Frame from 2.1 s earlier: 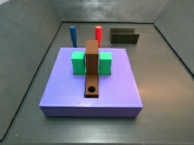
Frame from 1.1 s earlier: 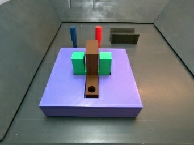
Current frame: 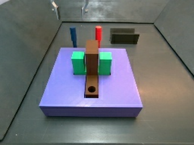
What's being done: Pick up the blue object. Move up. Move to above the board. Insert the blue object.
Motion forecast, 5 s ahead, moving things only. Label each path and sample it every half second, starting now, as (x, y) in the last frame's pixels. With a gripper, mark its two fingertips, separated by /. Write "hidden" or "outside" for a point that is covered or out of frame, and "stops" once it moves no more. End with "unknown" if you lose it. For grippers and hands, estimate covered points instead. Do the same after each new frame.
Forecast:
blue peg: (74, 37) (74, 37) (74, 37) (74, 37) (71, 37) (71, 36) (70, 35) (69, 31) (68, 17) (63, 1) hidden
gripper: (82, 19)/(59, 19) (81, 24)/(59, 23) (81, 28)/(59, 26) (81, 34)/(60, 33) (75, 35)/(66, 34) (75, 34)/(65, 33) (75, 34)/(66, 33) (74, 32)/(64, 32) (73, 13)/(62, 12) outside outside

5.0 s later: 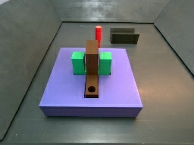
blue peg: hidden hidden (83, 4) (78, 30) (80, 53) (85, 58) (90, 63) (93, 68) (88, 73) (89, 77) (89, 80)
gripper: outside outside outside (88, 28)/(63, 26) (91, 49)/(68, 49) (97, 63)/(76, 63) (109, 65)/(90, 64) (102, 65)/(84, 65) (96, 69)/(78, 68) (98, 79)/(81, 78) (97, 78)/(80, 77)

